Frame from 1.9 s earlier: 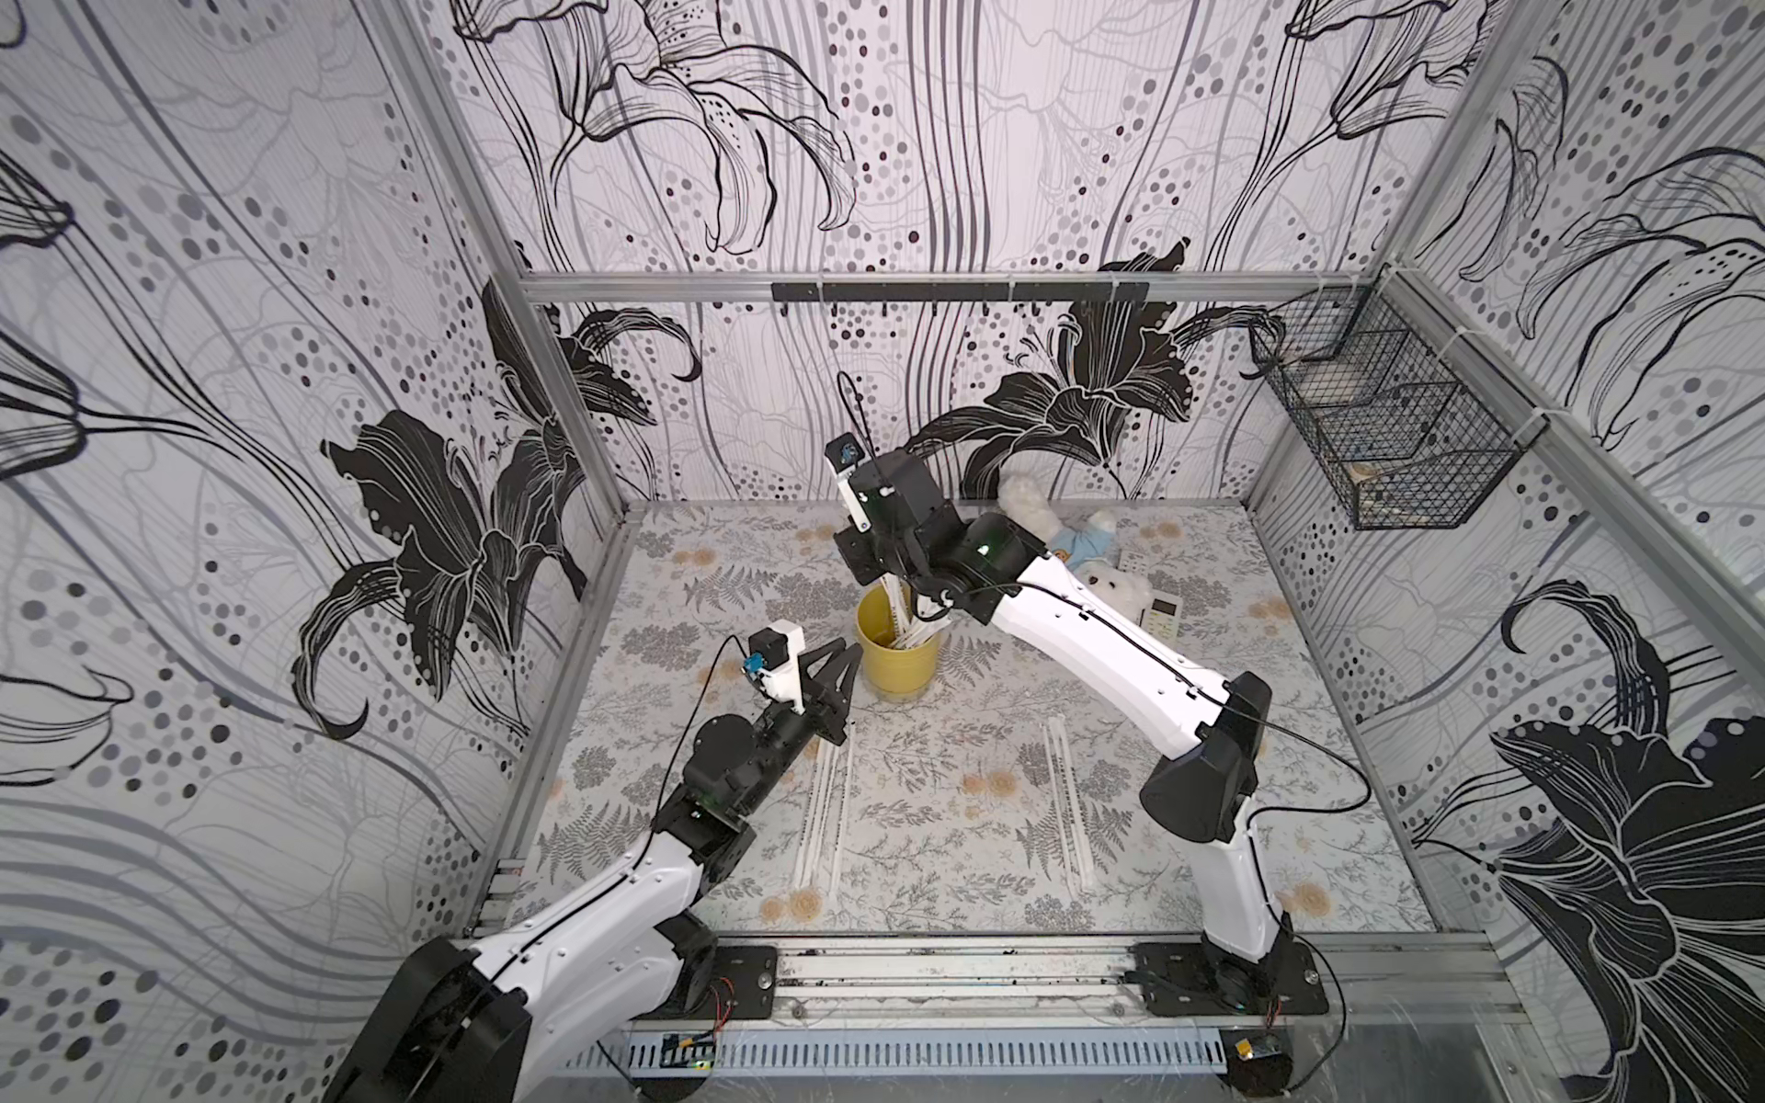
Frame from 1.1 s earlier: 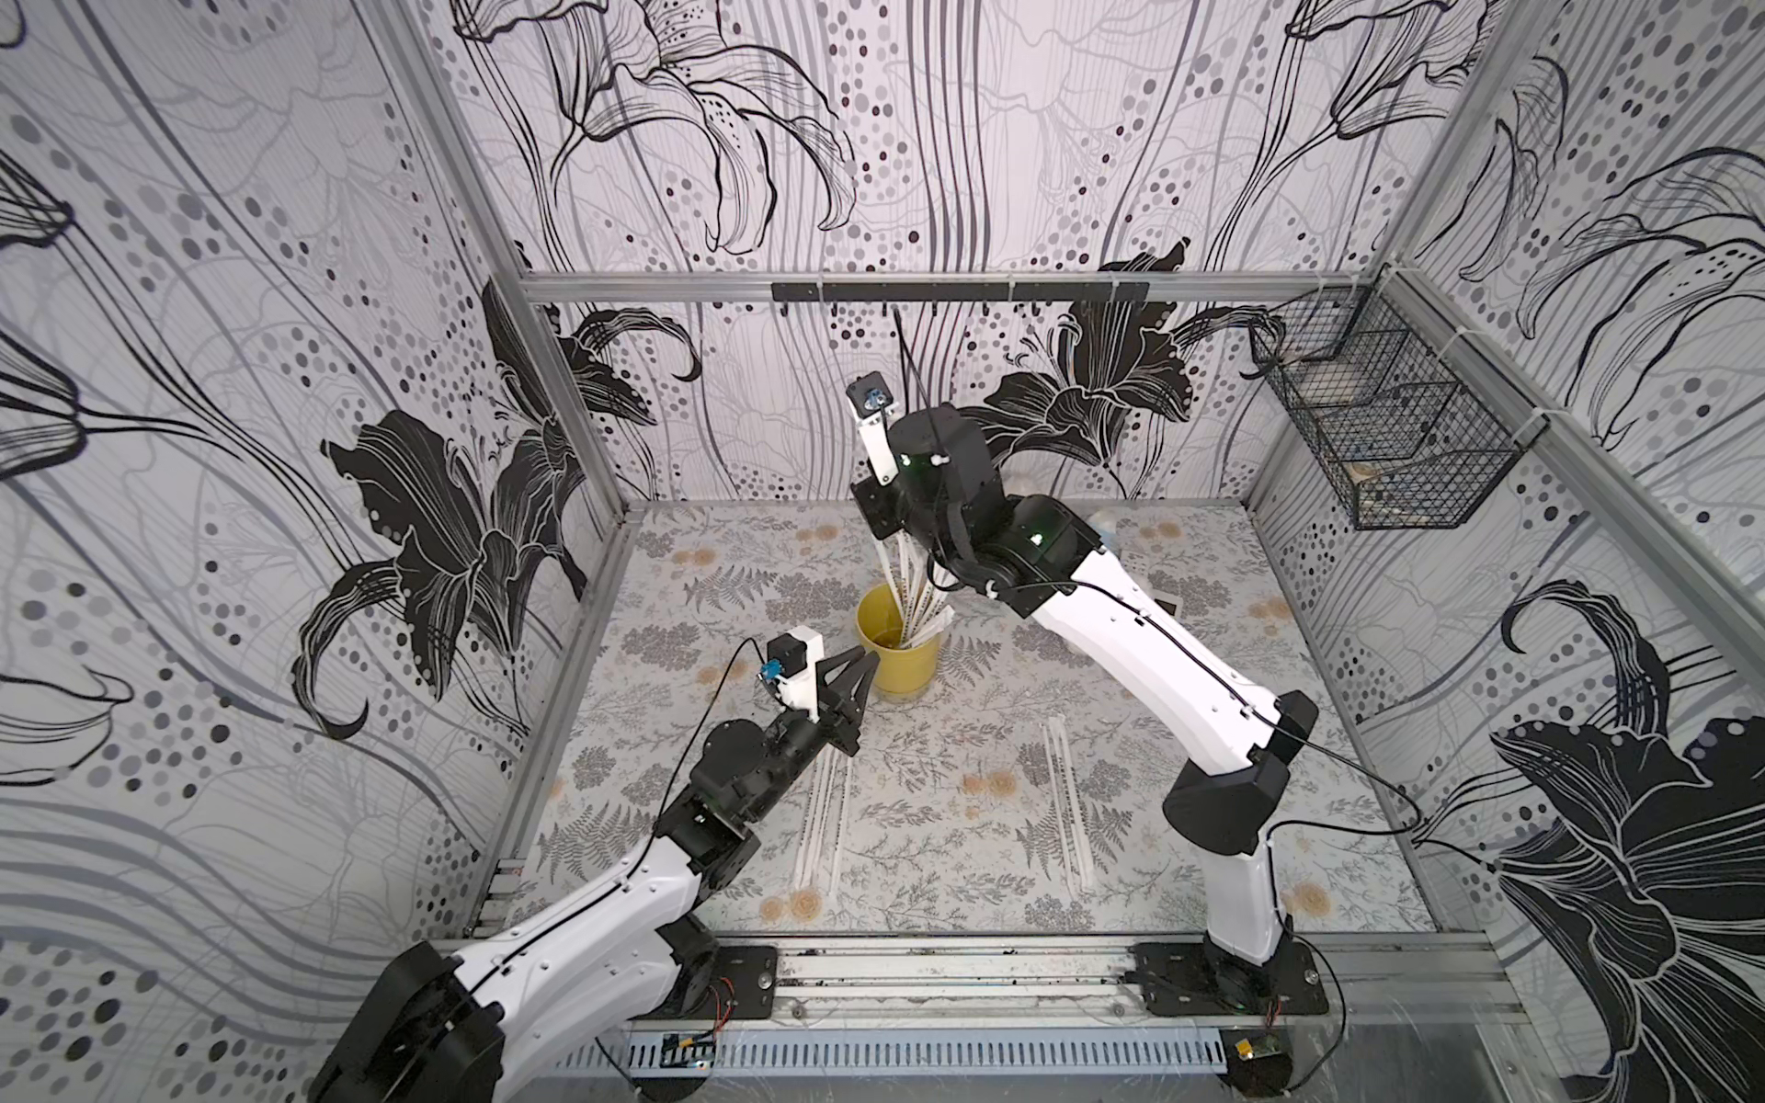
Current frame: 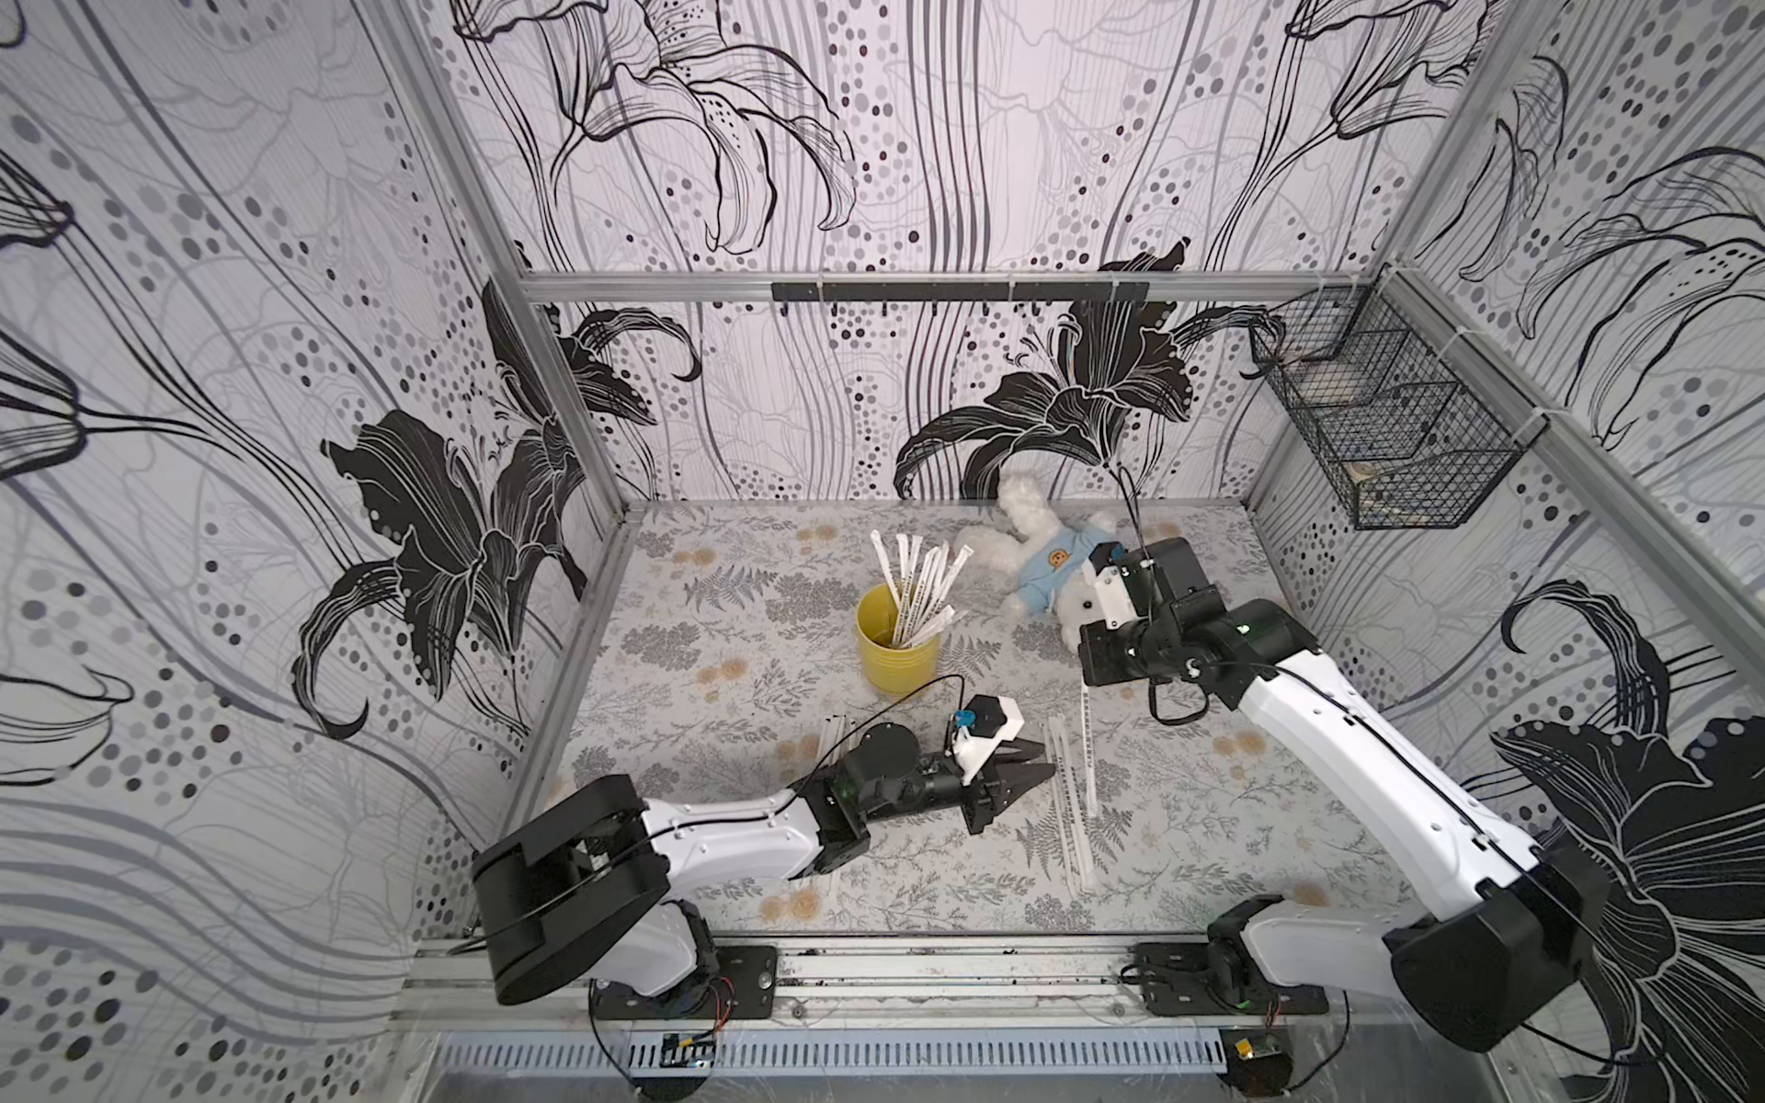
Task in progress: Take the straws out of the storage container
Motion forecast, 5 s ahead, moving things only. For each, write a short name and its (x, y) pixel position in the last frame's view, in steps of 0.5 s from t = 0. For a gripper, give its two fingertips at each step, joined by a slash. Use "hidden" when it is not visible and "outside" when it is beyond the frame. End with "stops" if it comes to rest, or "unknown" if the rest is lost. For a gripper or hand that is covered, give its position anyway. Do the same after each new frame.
white wrapped straw: (1087, 739) (1070, 786) (1061, 795) stops
robot's left gripper: (1043, 746)/(1052, 764) (1051, 764)/(1059, 781) (1053, 768)/(1061, 785) (1051, 770)/(1059, 786) (1041, 747)/(1050, 762) (1000, 669)/(1010, 680) (913, 591)/(924, 596) (904, 582)/(914, 589) (870, 555)/(886, 558) (874, 560)/(886, 562) (884, 559)/(884, 559)
robot's right gripper: (1078, 642)/(1079, 642) (1063, 701)/(1063, 701) (1054, 707)/(1055, 707) (1049, 710)/(1060, 710) (1050, 685)/(1066, 684) (1023, 624)/(1043, 617) (965, 615)/(983, 600) (958, 601)/(976, 586) (949, 594)/(967, 578) (927, 588)/(946, 572) (924, 584)/(943, 568)

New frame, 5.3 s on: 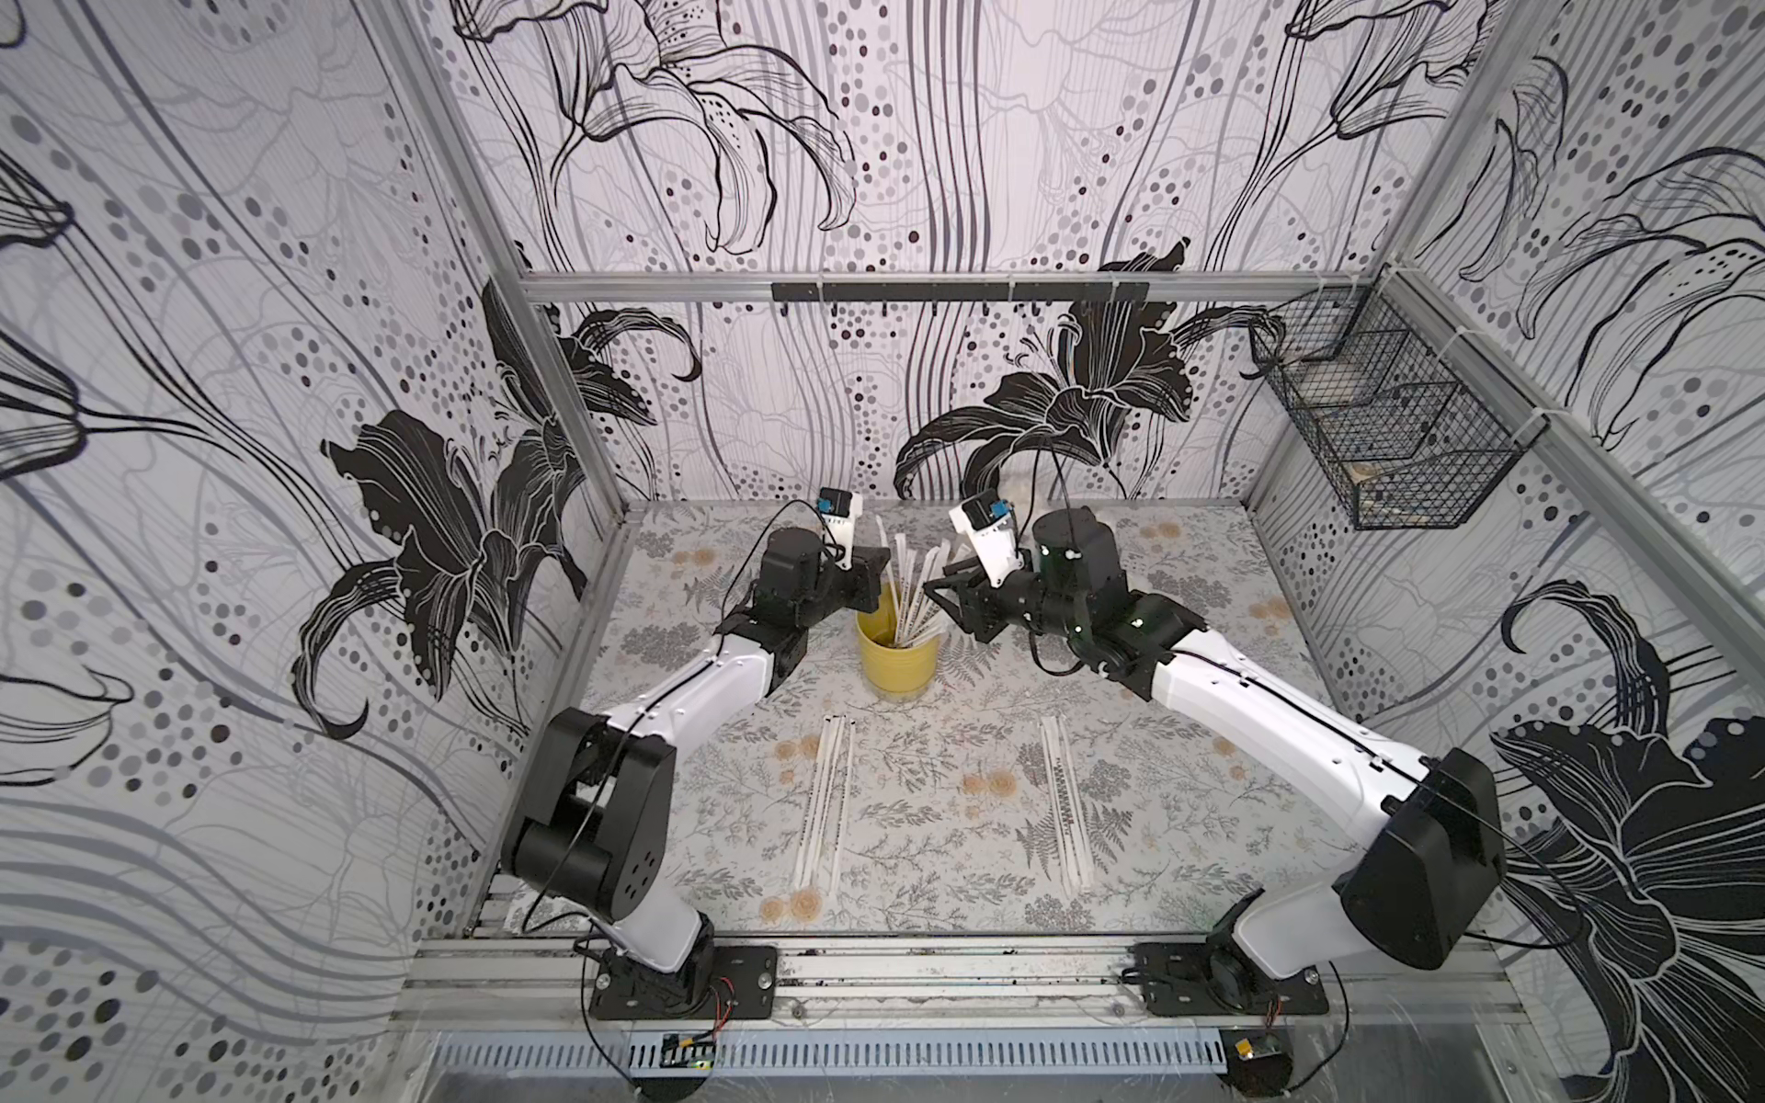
white wrapped straw: (893, 585) (880, 563) (864, 592) (848, 656) (831, 719) (821, 757) (815, 778) (809, 798) stops
robot's left gripper: (881, 549)/(881, 549) (861, 518)/(861, 518) (843, 501)/(843, 501) (828, 570)/(828, 570) (831, 660)/(831, 660) (835, 715)/(835, 715) (837, 735)/(839, 735) (833, 735)/(843, 737) (829, 689)/(842, 690) (836, 654)/(851, 655) (833, 635)/(852, 640)
robot's right gripper: (924, 584)/(943, 568) (913, 590)/(932, 573) (911, 584)/(931, 565) (895, 626)/(915, 603) (878, 671)/(896, 649) (884, 719)/(903, 700) (890, 718)/(910, 699) (896, 714)/(916, 694) (895, 681)/(918, 661) (853, 591)/(881, 573) (849, 564)/(876, 550)

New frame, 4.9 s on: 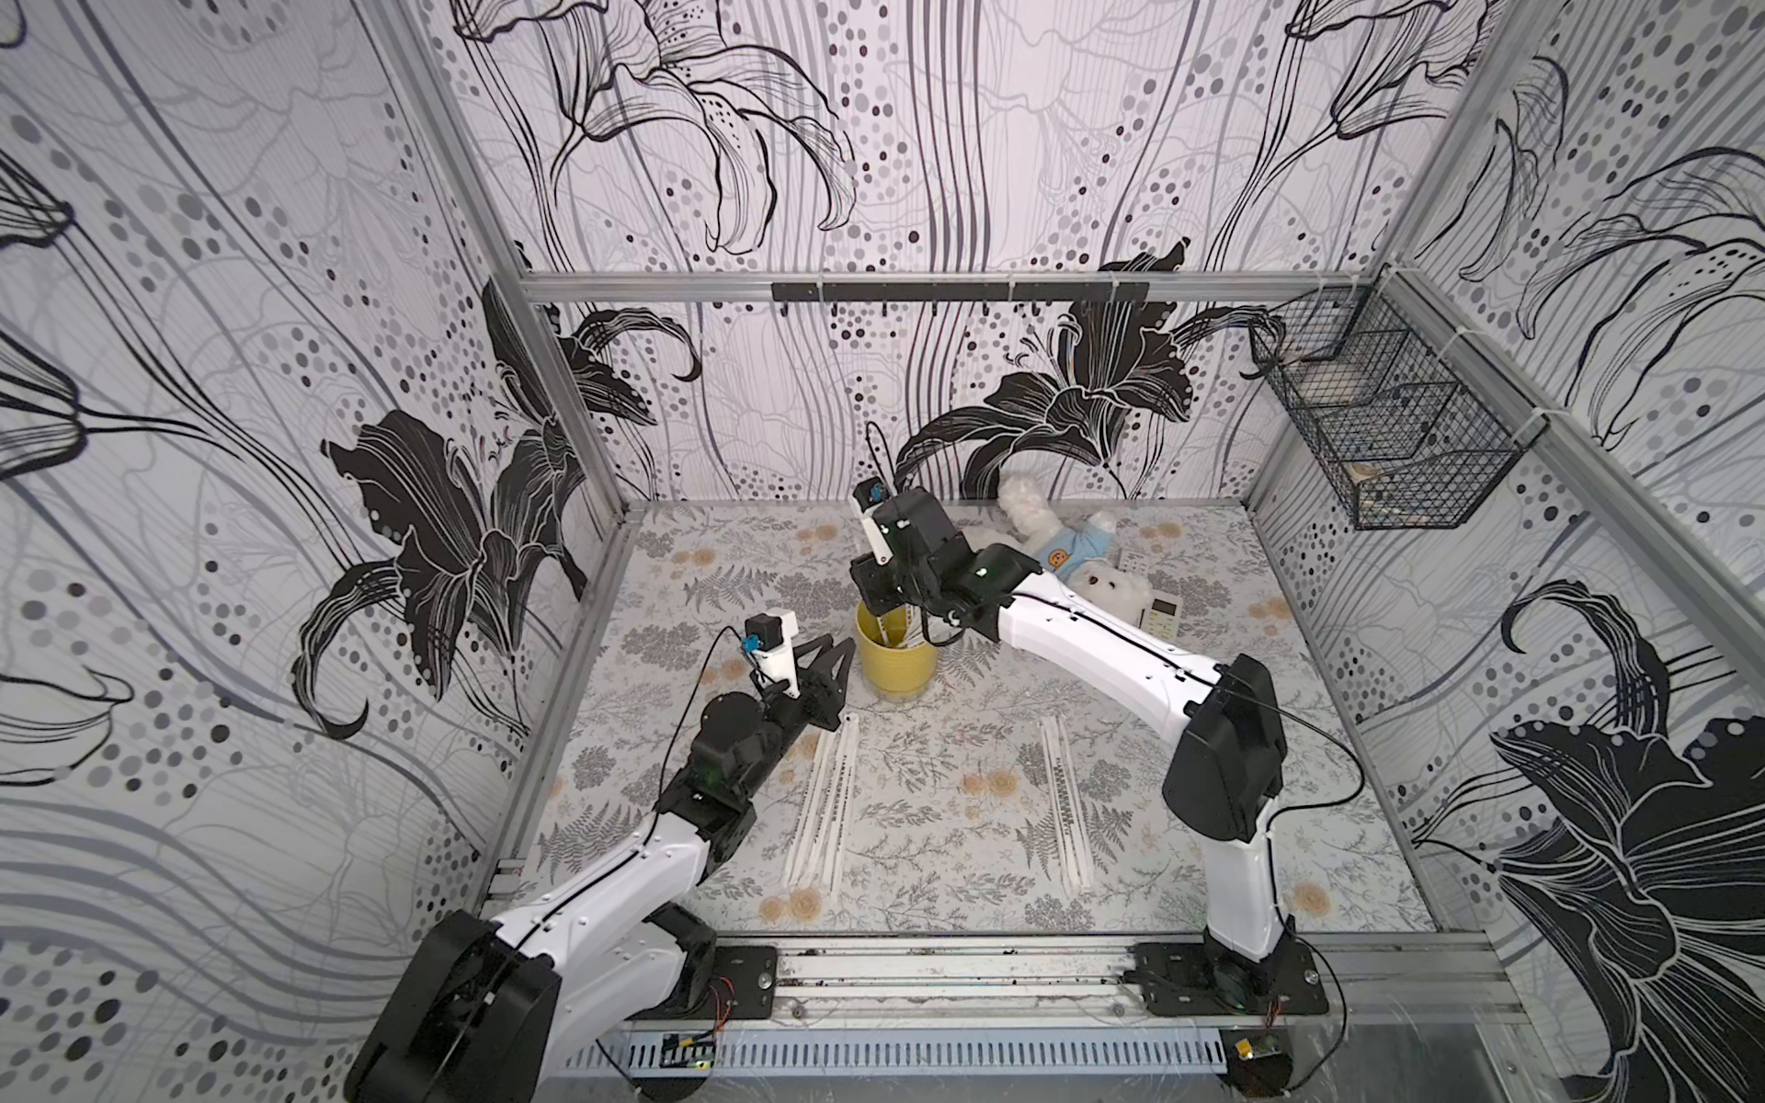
white wrapped straw: (877, 604) (877, 604) (877, 604) (879, 580) (882, 556) (937, 592) (1028, 691) (1069, 771) (1070, 799) stops
robot's left gripper: (833, 638)/(852, 642) (837, 638)/(856, 643) (839, 639)/(857, 644) (842, 640)/(859, 645) (843, 628)/(861, 635) (936, 666)/(952, 679) (991, 717)/(1004, 733) (1045, 762)/(1056, 778) (1051, 764)/(1063, 779) (1049, 765)/(1060, 780) (1033, 738)/(1046, 752)
robot's right gripper: (850, 566)/(878, 551) (852, 562)/(876, 551) (865, 558)/(867, 557) (866, 545)/(867, 544) (858, 476)/(859, 476) (913, 534)/(914, 534) (1021, 605)/(1022, 605) (1064, 698)/(1065, 698) (1057, 727)/(1063, 726) (1055, 728)/(1066, 727) (1055, 692)/(1072, 691)

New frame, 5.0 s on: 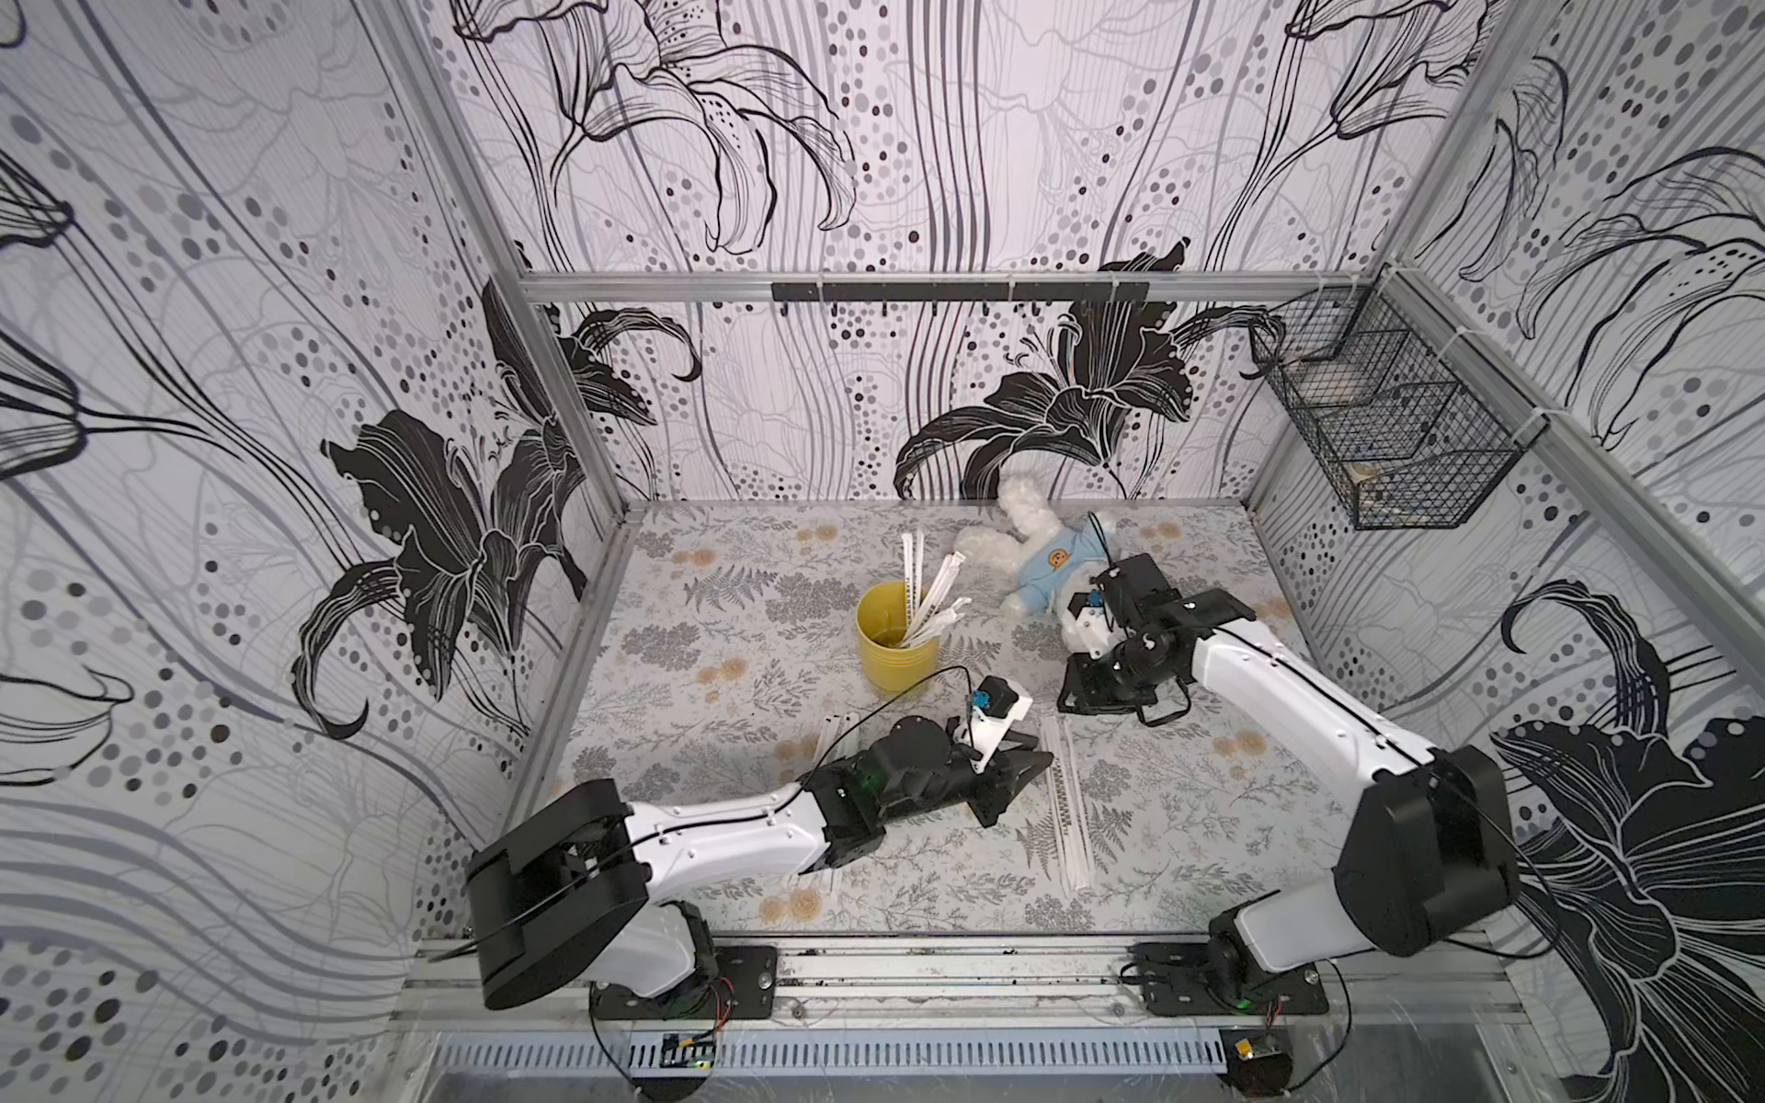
white wrapped straw: (913, 596) (913, 596) (913, 596) (913, 596) (913, 596) (913, 596) (906, 590) (898, 575) (888, 557) (871, 539) (846, 585)
robot's left gripper: (1035, 740)/(1048, 754) (972, 664)/(985, 674) (884, 596)/(899, 602) (900, 557)/(914, 561) (898, 561)/(909, 564) (898, 558)/(906, 559) (903, 556)/(903, 556) (891, 527)/(891, 527) (876, 508)/(876, 508) (859, 494)/(859, 494) (832, 522)/(832, 522)
robot's right gripper: (1055, 697)/(1071, 696) (1018, 635)/(1039, 626) (949, 617)/(968, 600) (939, 597)/(959, 580) (942, 589)/(962, 572) (942, 589)/(961, 573) (942, 588)/(961, 573) (944, 587)/(963, 571) (936, 578)/(958, 559) (908, 595)/(930, 571) (886, 622)/(908, 596)

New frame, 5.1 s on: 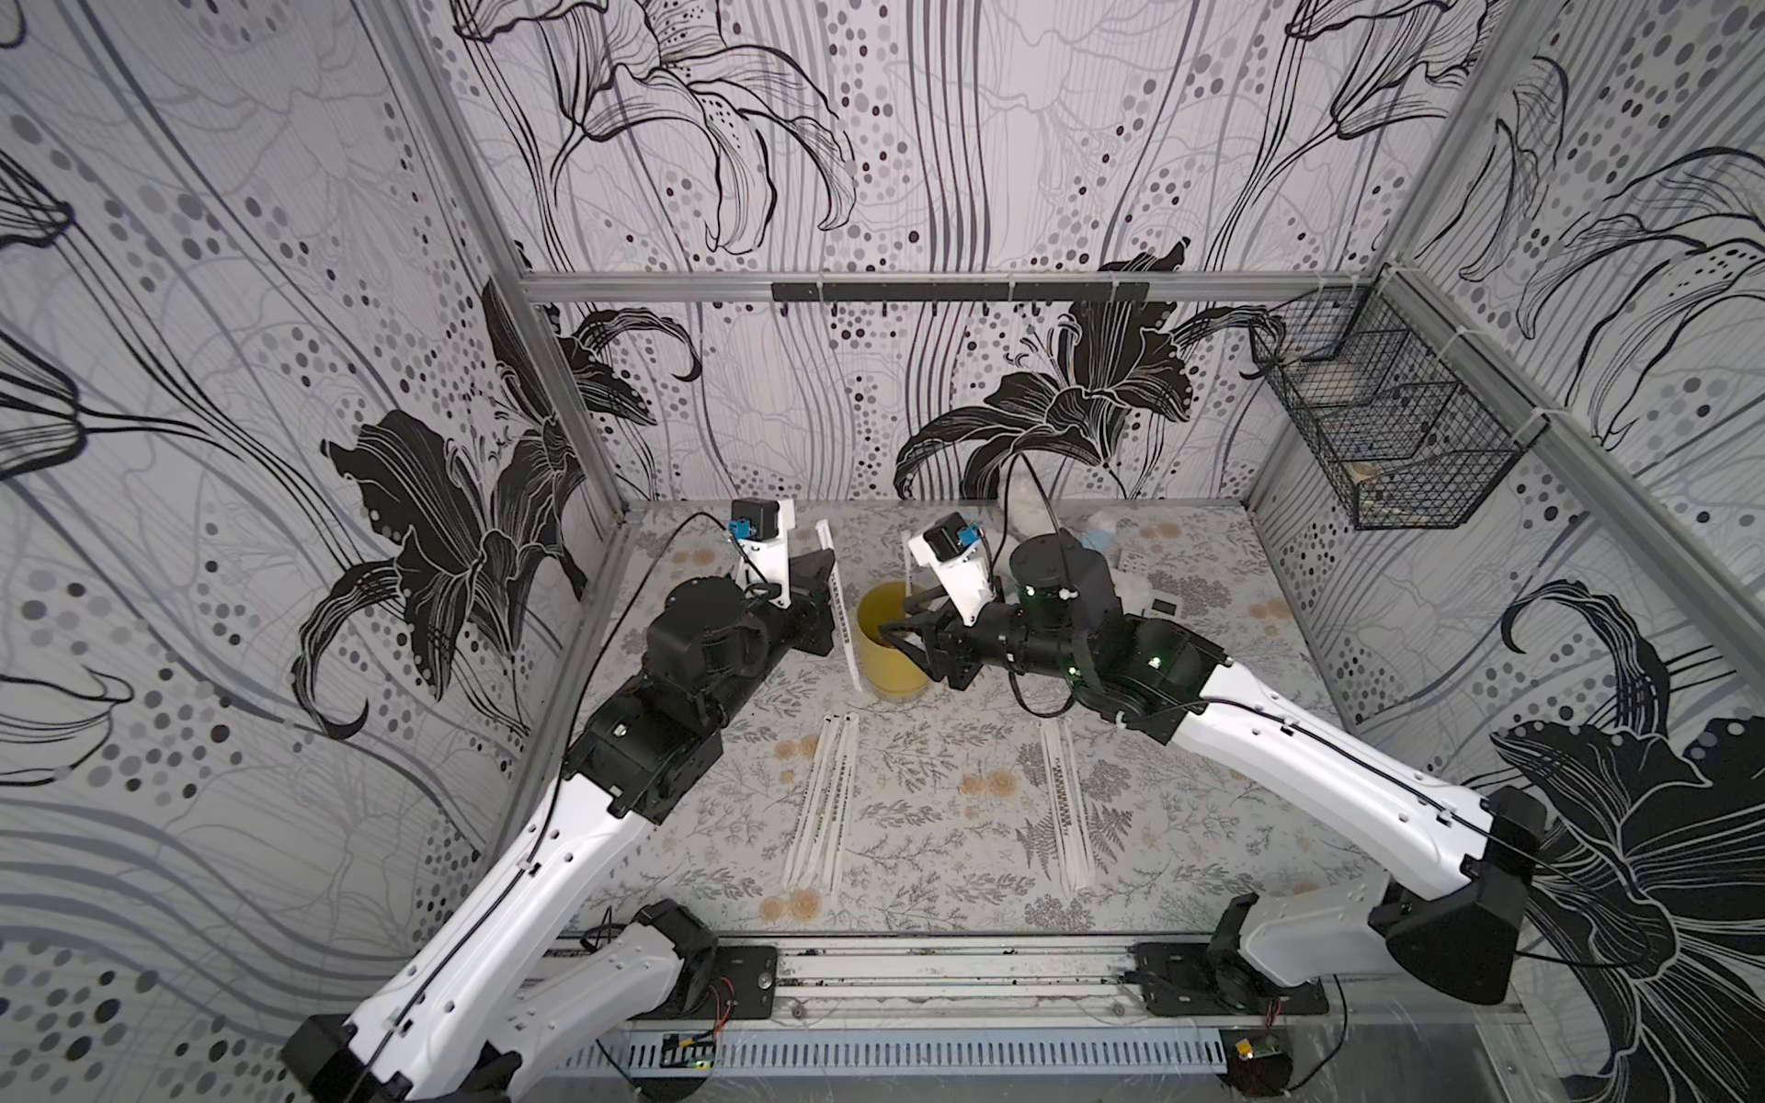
white wrapped straw: (838, 604) (830, 714) (823, 796) (819, 811) stops
robot's left gripper: (827, 554)/(827, 554) (835, 673)/(835, 673) (843, 713)/(843, 713) (842, 724)/(846, 725) (838, 718)/(847, 720) (834, 684)/(845, 685) (855, 632)/(867, 634) stops
robot's right gripper: (881, 632)/(903, 607) (883, 680)/(905, 657) (883, 700)/(905, 677) (885, 698)/(908, 674) (889, 697)/(913, 672) (886, 644)/(915, 621) (881, 556)/(909, 544) (878, 544)/(904, 535) (886, 549)/(911, 540) (896, 556)/(908, 551) (904, 543)/(905, 542)

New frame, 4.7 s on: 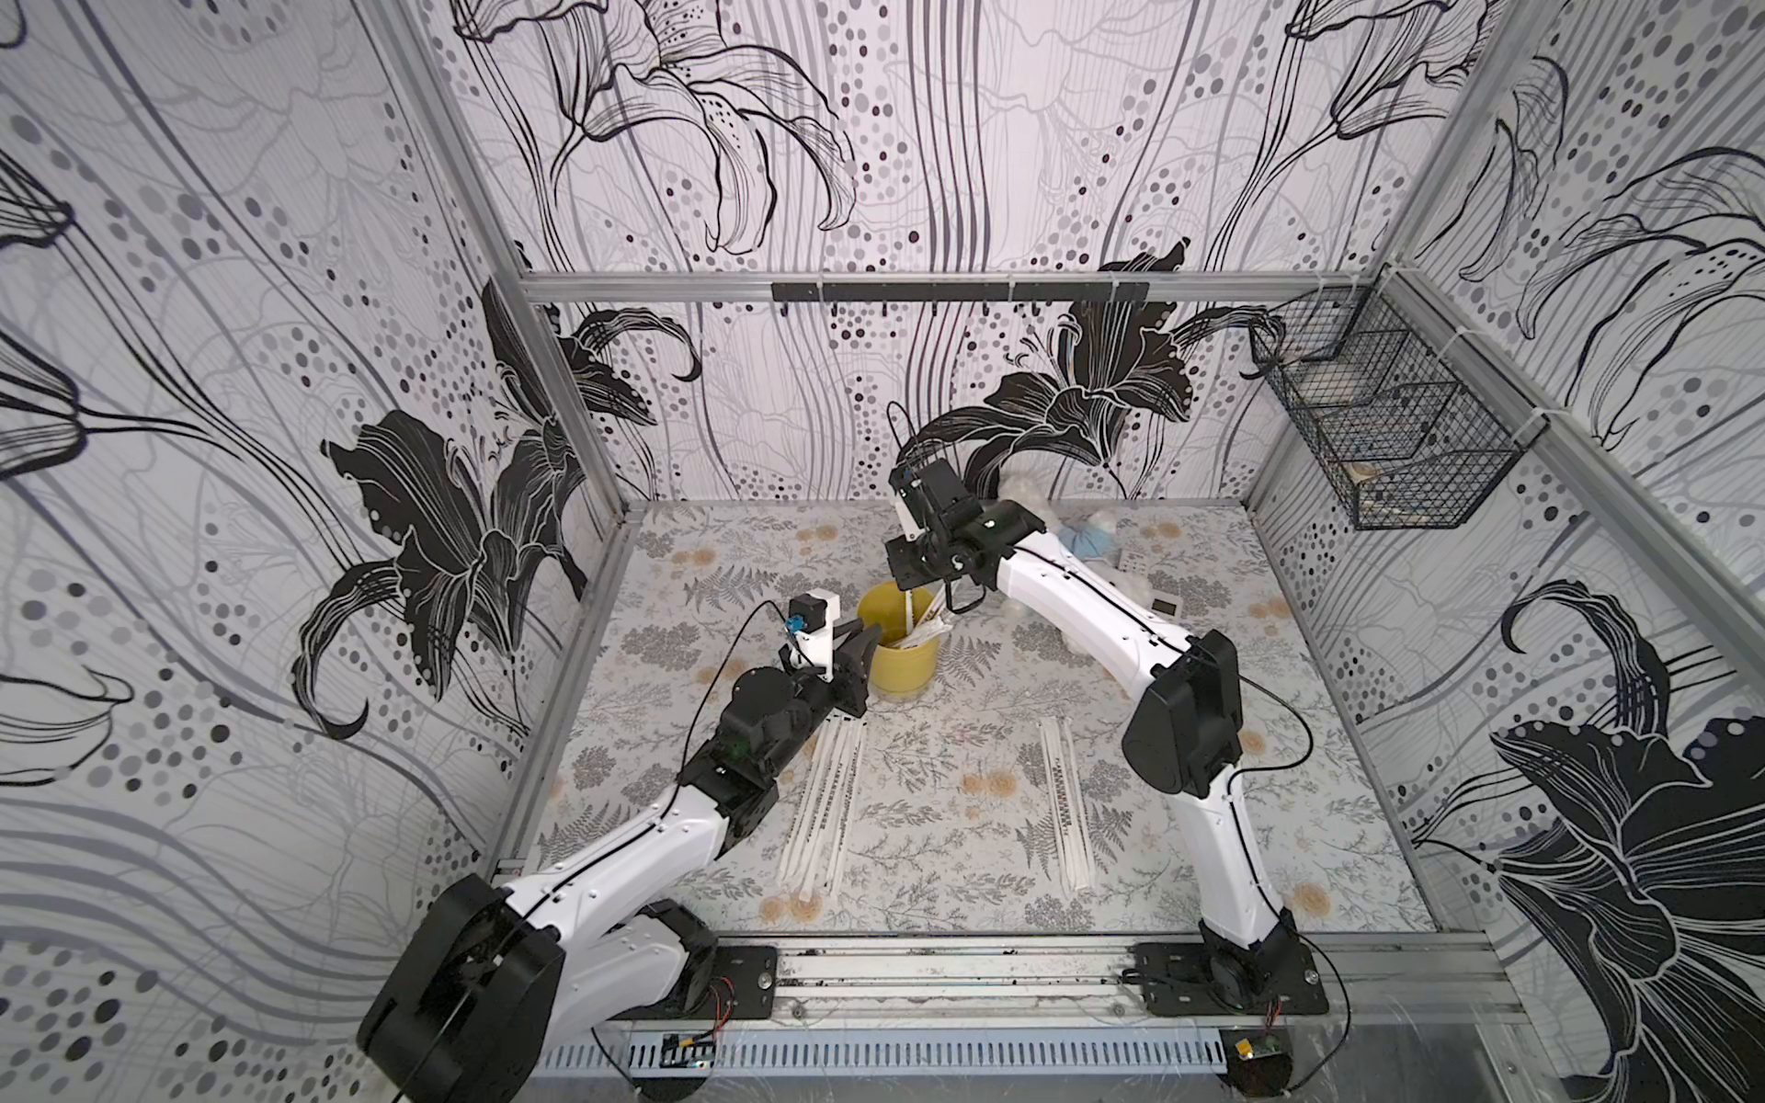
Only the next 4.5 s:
white wrapped straw: (910, 596) (910, 579) (927, 510) (1032, 636) (1064, 746) (1081, 808) stops
robot's left gripper: (864, 622)/(878, 628) (866, 622)/(879, 628) (897, 623)/(909, 630) (1016, 709)/(1026, 721) (1033, 739)/(1042, 751) (1033, 750)/(1042, 763) (1011, 725)/(1022, 737) (975, 684)/(988, 694) (892, 554)/(909, 561) (880, 581)/(894, 589)
robot's right gripper: (899, 552)/(905, 550) (896, 521)/(897, 521) (934, 439)/(934, 439) (1042, 610)/(1042, 610) (1071, 711)/(1071, 711) (1064, 721)/(1065, 721) (1060, 712)/(1072, 711) (1050, 659)/(1066, 657) (1004, 601)/(1022, 591) (997, 594)/(1013, 583)

